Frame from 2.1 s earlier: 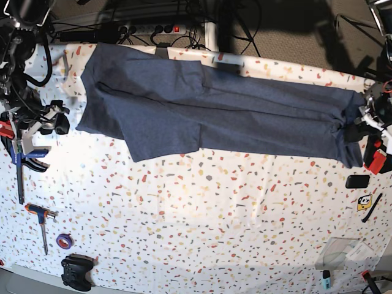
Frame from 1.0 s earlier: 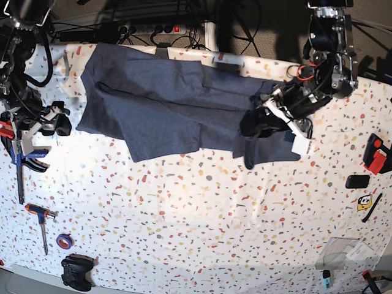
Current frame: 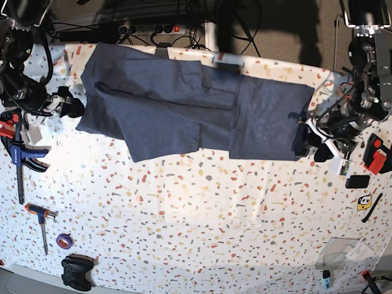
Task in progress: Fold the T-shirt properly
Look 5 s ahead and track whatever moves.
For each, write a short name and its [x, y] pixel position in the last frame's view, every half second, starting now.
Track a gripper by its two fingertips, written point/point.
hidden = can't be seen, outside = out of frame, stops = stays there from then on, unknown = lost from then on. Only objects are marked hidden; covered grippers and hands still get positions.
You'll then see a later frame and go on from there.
navy T-shirt with white lettering: [187, 107] [188, 107] [187, 107] [173, 113] [205, 121] [217, 123] [224, 123] [227, 123] stops
robot's left gripper: [312, 157]/[296, 151] [316, 156]/[300, 150] [315, 147]/[299, 141] [312, 123]/[297, 117] [283, 111]/[268, 105] [283, 110]/[268, 104] [295, 111]/[280, 104] [321, 118]/[307, 112] [301, 123]/[289, 115] [283, 84]/[271, 72] [264, 87]/[251, 77]
robot's right gripper: [82, 120]/[69, 122] [97, 113]/[87, 112] [118, 108]/[117, 108] [86, 129]/[85, 129] [171, 157]/[170, 157] [262, 155]/[260, 156] [312, 131]/[301, 144] [293, 165]/[281, 178] [171, 187]/[157, 193] [152, 174]/[138, 179] [152, 173]/[139, 179]

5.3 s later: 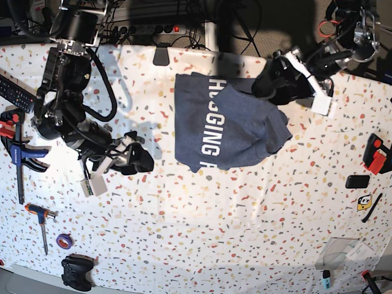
navy T-shirt with white lettering: [227, 123] [227, 123] [227, 123] [227, 123] [227, 123] [227, 123] [227, 123] [227, 123] [227, 123] [227, 123] [245, 121]
robot's left gripper: [268, 97]/[254, 88] [262, 97]/[261, 97] [273, 108]/[272, 108] [299, 118]/[294, 111] [301, 92]/[295, 81] [286, 78]/[283, 67] [262, 76]/[260, 65] [266, 97]/[261, 87] [269, 102]/[263, 92] [265, 100]/[261, 89] [296, 104]/[295, 103]
robot's right gripper: [152, 173]/[139, 179] [152, 173]/[139, 178] [152, 173]/[139, 178] [152, 173]/[139, 178] [152, 172]/[139, 178] [152, 170]/[139, 176] [153, 165]/[139, 171] [150, 165]/[136, 171] stops

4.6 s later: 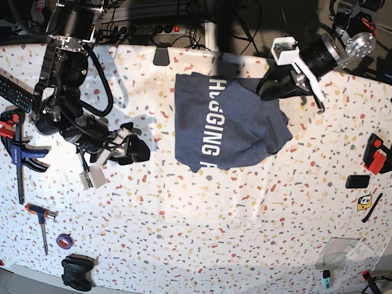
navy T-shirt with white lettering: [227, 123] [251, 120] [258, 119] [258, 119] [258, 119] [258, 119] [244, 119] [215, 121] [204, 122] stops
robot's left gripper: [265, 97]/[264, 94] [314, 108]/[313, 107] [345, 124]/[333, 114] [361, 117]/[360, 117] [322, 121]/[321, 121] [305, 93]/[304, 93] [295, 108]/[295, 108] [240, 137]/[240, 137] [242, 184]/[241, 184] [234, 155]/[234, 155] [279, 129]/[279, 129]
robot's right gripper: [149, 163]/[136, 168] [149, 163]/[136, 169] [149, 163]/[136, 169] [161, 166]/[154, 170] [205, 178]/[204, 178] [221, 170]/[220, 170] [210, 143]/[210, 143] [184, 116]/[184, 116] [162, 113]/[162, 113] [146, 119]/[146, 119] [147, 118]/[147, 118]

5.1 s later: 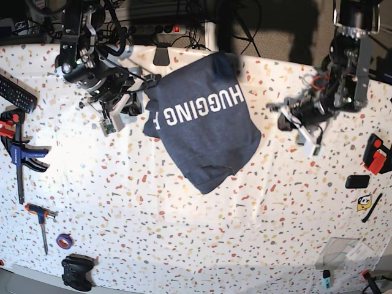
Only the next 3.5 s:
navy T-shirt with white lettering: [203, 121] [211, 123] [218, 126] [223, 127] stops
robot's left gripper: [277, 122]/[276, 122] [255, 108]/[255, 108] [265, 147]/[265, 147] [308, 145]/[307, 145] [326, 81]/[326, 81] [319, 19]/[319, 19] outside outside
robot's right gripper: [149, 117]/[148, 117] [190, 105]/[190, 105] [196, 113]/[196, 113] [157, 127]/[156, 128] [88, 85]/[88, 85] [75, 22]/[75, 22] outside outside

